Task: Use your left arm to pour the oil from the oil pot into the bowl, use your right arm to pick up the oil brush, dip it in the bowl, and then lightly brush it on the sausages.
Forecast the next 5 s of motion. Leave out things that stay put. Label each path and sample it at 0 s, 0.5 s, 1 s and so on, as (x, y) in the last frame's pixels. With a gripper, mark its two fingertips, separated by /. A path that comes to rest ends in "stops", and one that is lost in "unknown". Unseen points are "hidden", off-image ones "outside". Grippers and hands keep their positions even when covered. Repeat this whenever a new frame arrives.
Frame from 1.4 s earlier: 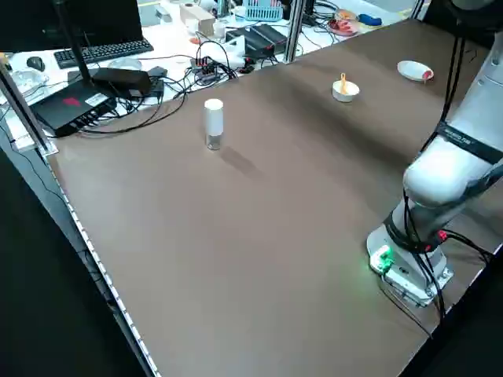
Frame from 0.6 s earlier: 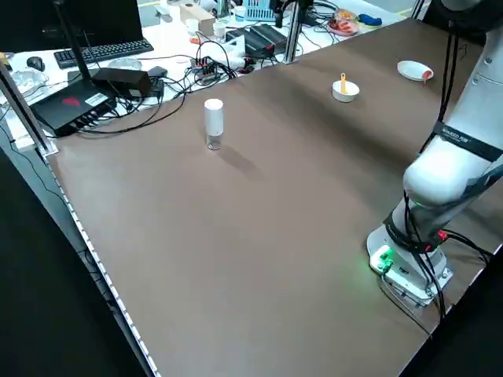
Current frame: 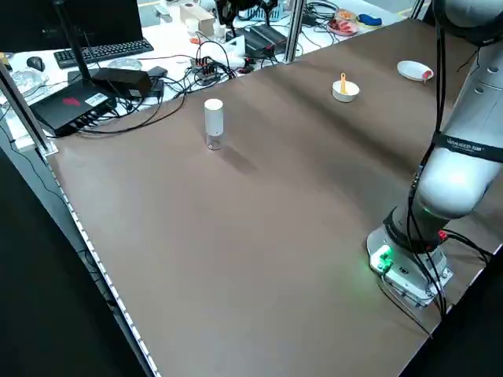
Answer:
left gripper: (233, 34)/(268, 24) (221, 35)/(255, 30) (209, 36)/(241, 36) (197, 38)/(229, 44) (196, 55)/(227, 62) (194, 73)/(225, 80) (195, 87)/(226, 95) (198, 99)/(227, 107) (200, 111)/(229, 119) (201, 116)/(228, 124) (202, 120)/(226, 128)

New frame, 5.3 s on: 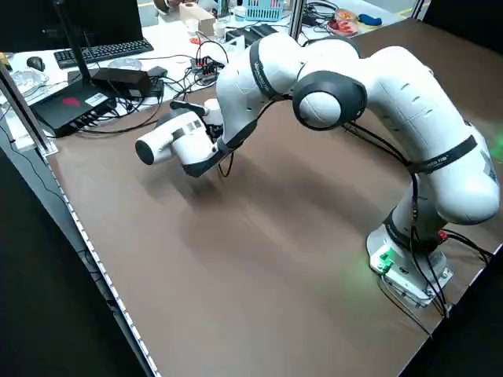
white and clear oil bottle: (214, 124) (216, 122) (223, 113) (237, 97) (250, 80) hidden (311, 60) (316, 64) (323, 69) (330, 75) (331, 77)
left gripper: (203, 122)/(226, 130) (207, 120)/(226, 127) (215, 113)/(232, 118) (229, 96)/(245, 101) (242, 79)/(259, 83) (273, 53)/(289, 58) (296, 55)/(311, 61) (310, 60)/(323, 67) (317, 65)/(330, 73) (325, 70)/(337, 79) (325, 71)/(337, 80)

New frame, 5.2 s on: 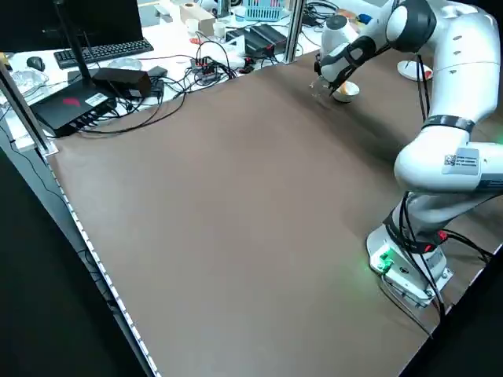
white and clear oil bottle: (331, 77) (324, 78) (317, 78) (308, 79) (285, 79) (264, 79) hidden hidden hidden hidden hidden
left gripper: (325, 71)/(337, 81) (318, 73)/(331, 81) (311, 74)/(324, 81) (301, 75)/(315, 82) (278, 75)/(293, 82) (256, 76)/(271, 83) (240, 93)/(256, 98) (224, 109)/(241, 113) (220, 123)/(236, 128) (217, 130)/(235, 136) (210, 130)/(232, 138)
right gripper: outside outside outside outside outside outside outside (358, 47)/(364, 51) (352, 55)/(358, 58) (346, 62)/(352, 65) (344, 65)/(350, 69)

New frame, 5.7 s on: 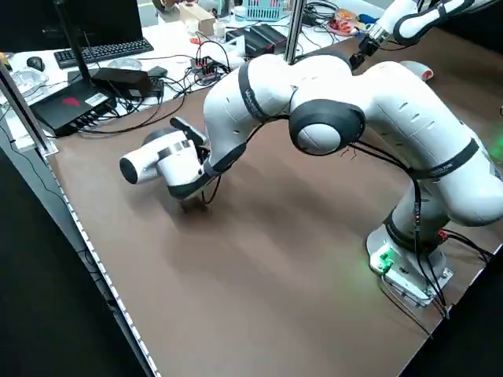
orange oil brush: hidden hidden hidden (343, 86) (343, 86) (343, 86) (344, 86) (345, 85) (346, 84) (346, 82) (354, 74)
left gripper: (200, 129)/(229, 139) (190, 96)/(221, 105) (209, 65)/(238, 72) (241, 36)/(267, 42) (256, 32)/(283, 35) (271, 28)/(299, 28) (283, 26)/(312, 22) (281, 29)/(308, 26) (279, 32)/(304, 29) (277, 33)/(302, 31) (276, 33)/(301, 31)

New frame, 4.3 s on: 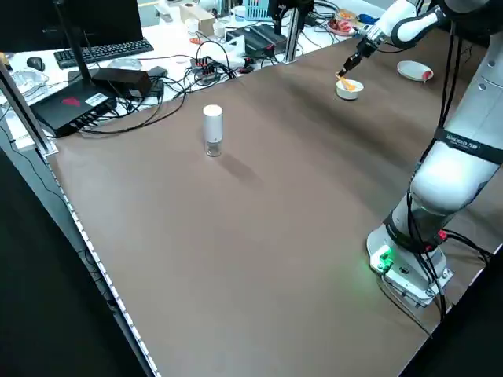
orange oil brush: (347, 83) (345, 81) (367, 64) (391, 47) (407, 36) (405, 45) (409, 57) (414, 63) (419, 63) (420, 64) (415, 66)
left gripper: (277, 34)/(303, 31) (277, 33)/(301, 31) (276, 33)/(300, 31) (275, 34)/(299, 31) (274, 34)/(299, 31) (274, 34)/(299, 31) (274, 34)/(299, 31) (274, 34)/(298, 31) (274, 33)/(298, 31) (272, 34)/(296, 31) (268, 37)/(292, 33)
right gripper: (338, 75)/(341, 77) (337, 71)/(340, 73) (357, 56)/(360, 58) (378, 40)/(381, 42) (393, 30)/(396, 33) (393, 38)/(396, 40) (398, 49)/(401, 51) (403, 55)/(406, 57) (408, 54)/(411, 56) (409, 55)/(412, 57) (405, 58)/(408, 61)

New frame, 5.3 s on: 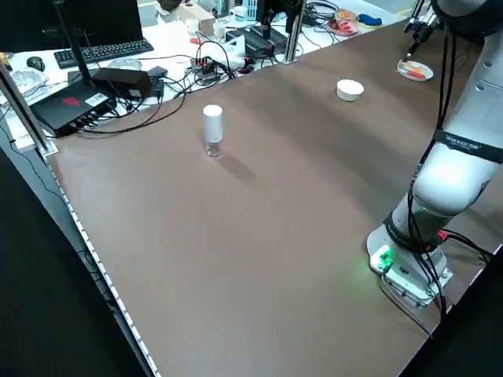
orange oil brush: (412, 68) (405, 65) (396, 62) (380, 59) (366, 58) (353, 63) (351, 73) (348, 80) (347, 85) stops
left gripper: (266, 38)/(289, 34) (266, 46)/(289, 39) (266, 50)/(289, 42) outside outside (295, 15)/(318, 11) (293, 18)/(317, 14) stops
right gripper: (402, 60)/(406, 63) (396, 57)/(399, 59) (385, 53)/(388, 55) (370, 49)/(373, 51) (357, 47)/(359, 50) (348, 52)/(350, 56) (346, 61)/(348, 64) (345, 60)/(349, 66) (346, 54)/(350, 61) (352, 39)/(357, 46) (373, 52)/(378, 56)

